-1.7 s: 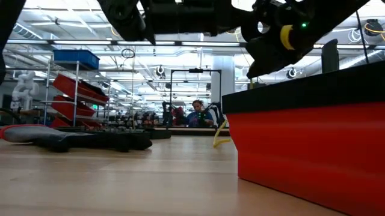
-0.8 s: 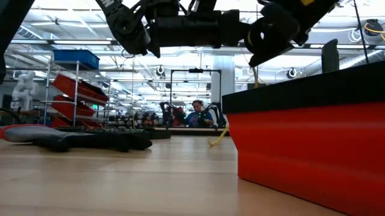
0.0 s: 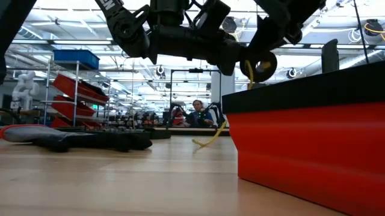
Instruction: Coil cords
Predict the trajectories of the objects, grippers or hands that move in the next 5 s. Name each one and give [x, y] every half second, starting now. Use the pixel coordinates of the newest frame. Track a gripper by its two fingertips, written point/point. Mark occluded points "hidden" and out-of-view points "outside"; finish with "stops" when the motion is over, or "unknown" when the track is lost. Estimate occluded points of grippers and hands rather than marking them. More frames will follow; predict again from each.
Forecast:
round spool: [259, 64] [256, 73] [251, 80] [246, 88] [244, 94] hidden hidden hidden hidden hidden [234, 121]
yellow cord: [239, 96] [235, 101] [237, 108] [236, 113] [236, 120] [236, 124] [237, 124] [238, 125] [235, 125] stops
robot's left gripper: [258, 51]/[258, 51] [258, 60]/[258, 60] [253, 64]/[253, 64] [248, 73]/[248, 73] [242, 79]/[242, 79] [238, 96]/[238, 96] [239, 99]/[239, 99] [239, 101]/[239, 101] [239, 102]/[239, 102] [241, 103]/[241, 103] [237, 110]/[237, 110]
robot's right gripper: [246, 58]/[246, 58] [276, 52]/[276, 52] [271, 73]/[271, 73] [240, 133]/[242, 128] [240, 128]/[242, 124] [239, 134]/[240, 130] [238, 152]/[239, 148] [243, 159]/[243, 158] [244, 117]/[244, 117] [244, 113]/[244, 113] [243, 86]/[243, 86]

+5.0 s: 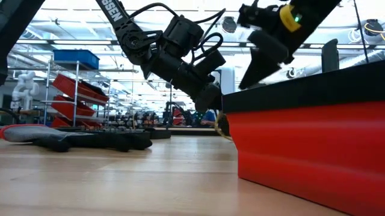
yellow cord: [234, 124] [235, 126] [237, 129] [236, 125] [235, 116] [235, 110] hidden hidden hidden [282, 89] [262, 84]
robot's left gripper: [237, 110]/[237, 110] [237, 111]/[237, 111] [237, 111]/[237, 111] [238, 111]/[238, 111] [237, 111]/[237, 111] [236, 113]/[236, 113] [238, 109]/[238, 109] [238, 109]/[238, 109] [239, 108]/[239, 108] [240, 99]/[240, 99] [232, 105]/[232, 105]
robot's right gripper: [243, 89]/[243, 89] [259, 79]/[259, 79] [262, 137]/[262, 135] [264, 146]/[264, 146] [244, 130]/[244, 130] [249, 82]/[249, 82] [294, 85]/[294, 85] [318, 73]/[318, 73] [340, 66]/[340, 66] [347, 64]/[347, 64] [321, 37]/[321, 37]

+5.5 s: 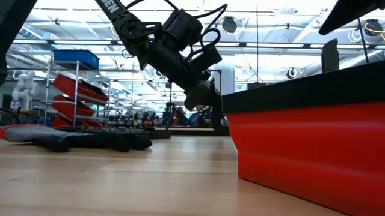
round spool: [227, 119] [228, 119] [228, 119] [229, 119] [229, 119] [228, 120] [228, 119] [234, 104] [243, 78] [251, 50] [247, 21]
yellow cord: hidden hidden hidden hidden hidden hidden [238, 108] [248, 102] [257, 82] [264, 61] [259, 45]
robot's left gripper: [230, 108]/[230, 108] [232, 107]/[232, 107] [232, 106]/[232, 106] [232, 106]/[232, 106] [233, 106]/[233, 106] [232, 107]/[232, 107] [231, 108]/[231, 108] [232, 100]/[232, 100] [234, 95]/[234, 95] [251, 38]/[251, 38] [245, 5]/[245, 5]
robot's right gripper: [322, 32]/[322, 32] [293, 53]/[295, 54] [261, 92]/[265, 94] [250, 100]/[255, 102] [242, 112]/[247, 114] [243, 112]/[243, 112] [256, 92]/[256, 92] [266, 80]/[266, 80] [270, 74]/[270, 74] [273, 76]/[273, 76] [254, 50]/[254, 50]

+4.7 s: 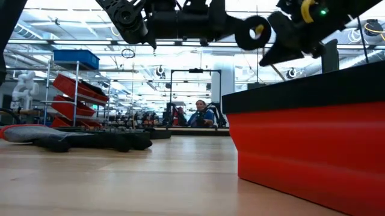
round spool: [253, 33] [244, 13] [244, 14] [243, 15] [242, 20] [242, 30] [245, 41] [247, 52] [249, 53] [251, 47] [240, 20]
yellow cord: [265, 52] [255, 40] [251, 41] [249, 42] [251, 42] [255, 40] [261, 44] [268, 47] [274, 46] [279, 41] [266, 28]
robot's left gripper: [250, 23]/[250, 23] outside [247, 10]/[247, 10] [247, 13]/[247, 13] [245, 12]/[245, 12] [246, 18]/[246, 18] [244, 34]/[244, 34] [250, 45]/[250, 45] [257, 41]/[257, 41] [256, 28]/[256, 28] [244, 3]/[244, 3]
robot's right gripper: [264, 66]/[264, 66] [250, 46]/[251, 46] [240, 43]/[240, 43] [240, 40]/[241, 40] [240, 39]/[241, 39] [237, 34]/[237, 34] [236, 31]/[237, 31] [250, 38]/[250, 38] [265, 46]/[265, 46] [270, 42]/[270, 42] [273, 41]/[273, 42]

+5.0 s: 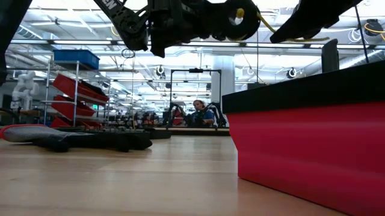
round spool: [240, 20] [242, 3] [246, 7] [251, 11] [255, 24] [253, 58] [226, 105] [209, 121] [201, 126] [197, 129] [197, 129]
yellow cord: [266, 28] [265, 15] [261, 21] [258, 26] [255, 40] [254, 61] hidden [220, 124] [211, 130] [206, 133] [206, 133]
robot's left gripper: [244, 3]/[244, 3] outside outside outside [260, 13]/[260, 13] [255, 46]/[256, 45] [230, 100]/[230, 100] [218, 113]/[218, 113] [214, 129]/[212, 135] [220, 118]/[212, 139] [218, 75]/[218, 92]
robot's right gripper: [273, 41]/[273, 42] [271, 42]/[271, 42] [254, 44]/[254, 44] [253, 60]/[253, 60] [246, 75]/[246, 75] [230, 106]/[230, 105] [211, 109]/[212, 109] [221, 73]/[221, 74] [241, 35]/[241, 37] [250, 30]/[250, 32] [267, 8]/[267, 10]

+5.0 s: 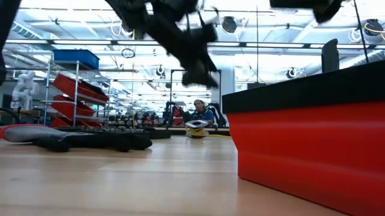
robot's left gripper: [218, 75]/[218, 92] [180, 28]/[185, 30] [135, 35]/[136, 26] [116, 53]/[115, 43] [114, 48]/[112, 38] [114, 51]/[115, 42] [113, 58]/[116, 50] stops
robot's right gripper: [267, 8]/[267, 10] outside outside outside [330, 2]/[329, 2] [309, 21]/[309, 21] [296, 46]/[296, 46] stops

